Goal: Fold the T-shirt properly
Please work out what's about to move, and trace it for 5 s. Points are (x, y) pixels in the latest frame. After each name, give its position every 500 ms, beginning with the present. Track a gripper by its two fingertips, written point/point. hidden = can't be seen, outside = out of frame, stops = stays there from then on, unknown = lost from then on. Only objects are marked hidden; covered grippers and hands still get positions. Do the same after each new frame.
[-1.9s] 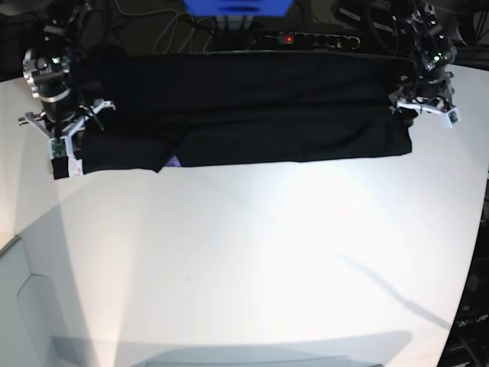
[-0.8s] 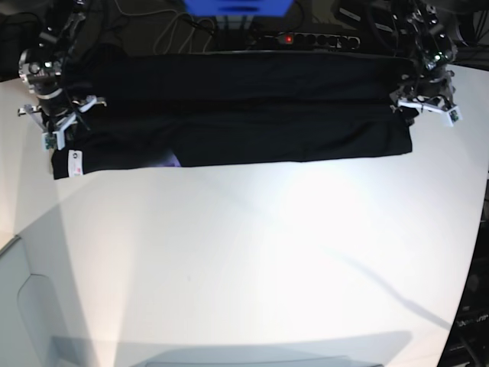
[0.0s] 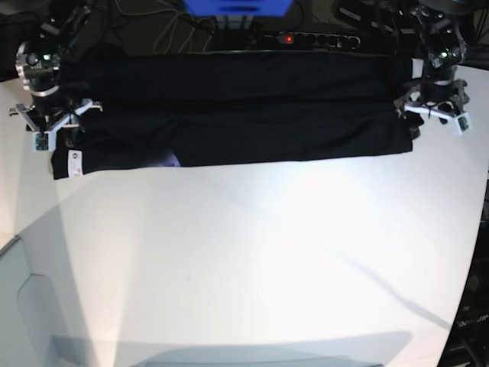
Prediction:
black T-shirt with sun print: (231, 110) (231, 110) (229, 112) (227, 114) (229, 117) (226, 121) (203, 120) (189, 120) (180, 120) (173, 121) (170, 121)
robot's left gripper: (445, 122)/(418, 135) (437, 100)/(411, 113) (426, 103)/(400, 116) (411, 111)/(398, 115) (404, 115)/(402, 116) (418, 139)/(415, 140) (344, 135)/(341, 135) (283, 146)/(280, 146) (232, 149)/(229, 148) (202, 150)/(198, 149) (192, 145)/(188, 143)
robot's right gripper: (74, 147)/(58, 147) (94, 132)/(78, 134) (103, 129)/(89, 130) stops

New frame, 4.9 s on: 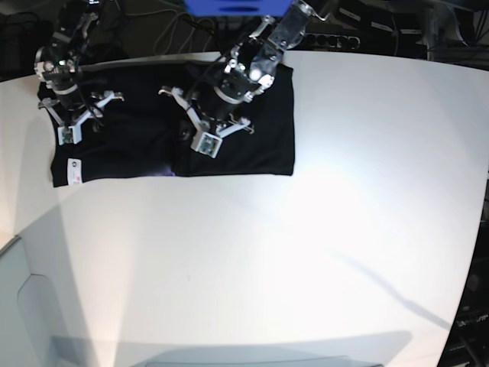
robot's left gripper: (192, 145)/(188, 143) (206, 164)/(182, 154) (256, 140)/(232, 130) (190, 127)/(171, 109) (254, 131)/(232, 115) (286, 110)/(264, 98) (293, 105)/(271, 94) (288, 113)/(266, 101) (288, 117)/(266, 104) (297, 122)/(274, 110) (311, 134)/(287, 125)
robot's right gripper: (104, 131)/(89, 132) (103, 131)/(89, 132) (103, 132)/(89, 133) (103, 132)/(89, 133) (103, 133)/(88, 134) (103, 135)/(88, 136) (101, 138)/(86, 139) (73, 151)/(54, 151) (79, 142)/(58, 141) (80, 148)/(61, 146) (75, 147)/(72, 147)

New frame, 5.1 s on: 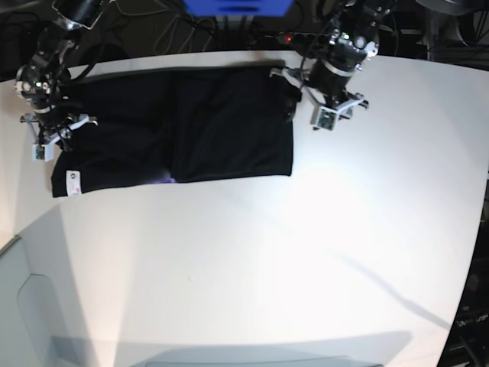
black T-shirt with sun print: (173, 126) (174, 127) (180, 126) (202, 125) (232, 121) (254, 119) stops
robot's left gripper: (317, 132)/(293, 124) (349, 135)/(325, 134) (334, 125)/(334, 125) (324, 132)/(324, 132) (325, 132)/(325, 132) (325, 131)/(325, 131) (326, 128)/(324, 129) (360, 127)/(350, 129) (411, 104)/(403, 108) (409, 106)/(401, 111) (423, 103)/(415, 108)
robot's right gripper: (75, 148)/(72, 147) (78, 154)/(74, 154) (100, 158)/(97, 159) (163, 156)/(160, 157) (236, 138)/(233, 141) (305, 118)/(303, 122) (308, 119)/(306, 122) (306, 119)/(299, 132) (291, 129)/(278, 149) (264, 129)/(249, 146) (290, 66)/(283, 88)

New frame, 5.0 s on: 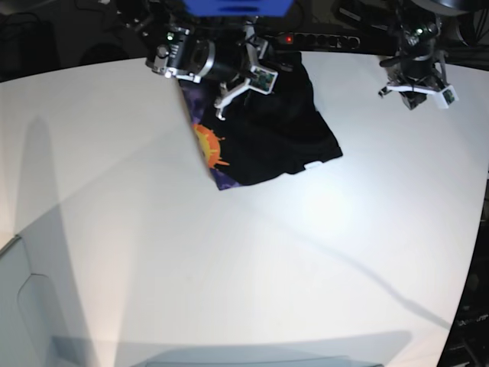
robot's left gripper: (423, 103)/(415, 108) (434, 106)/(427, 111) (433, 106)/(426, 111) (433, 106)/(426, 111) (433, 111)/(426, 117) (430, 109)/(423, 114) (422, 107)/(415, 112) (419, 106)/(411, 114) (376, 100)/(361, 112) (337, 108)/(322, 119) (305, 112)/(292, 118)
robot's right gripper: (290, 66)/(283, 88) (286, 68)/(279, 90) (295, 88)/(287, 111) (256, 147)/(255, 149) (254, 120)/(253, 121) (288, 108)/(288, 109) (235, 153)/(234, 154) (198, 159)/(197, 160) (174, 178)/(174, 179) (175, 177)/(174, 177) (173, 173)/(172, 173)

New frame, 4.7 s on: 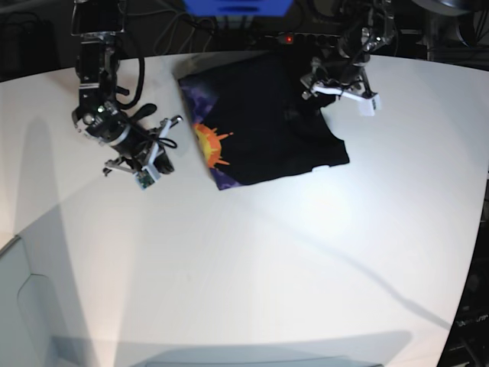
black T-shirt with sun print: (262, 119) (251, 126) (236, 134) (203, 136) (185, 131) stops
robot's left gripper: (326, 107)/(311, 117) (301, 114)/(298, 115) (275, 157)/(271, 155) (220, 173)/(218, 168) (186, 175)/(187, 162) (204, 252)/(194, 219) (383, 249)/(352, 240) (412, 197)/(383, 194) (406, 176)/(377, 171) (410, 122)/(381, 119) (421, 100)/(392, 100)
robot's right gripper: (173, 173)/(173, 173) (173, 173)/(172, 173) (134, 182)/(133, 182) (88, 180)/(87, 181) (78, 174)/(77, 174) (85, 174)/(84, 174) (123, 164)/(122, 164) (143, 127)/(142, 128) (139, 139)/(137, 139) (115, 116)/(114, 117) (124, 96)/(123, 96)

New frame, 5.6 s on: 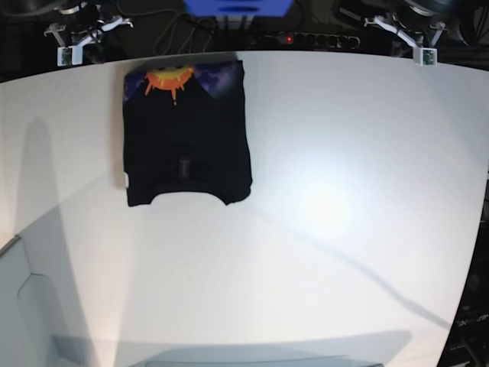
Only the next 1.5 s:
robot's left gripper: (395, 53)/(395, 53) (354, 3)/(354, 3) outside (311, 8)/(311, 8)
robot's right gripper: (104, 64)/(103, 64) (126, 12)/(125, 12) (169, 1)/(169, 2) (175, 15)/(174, 16)

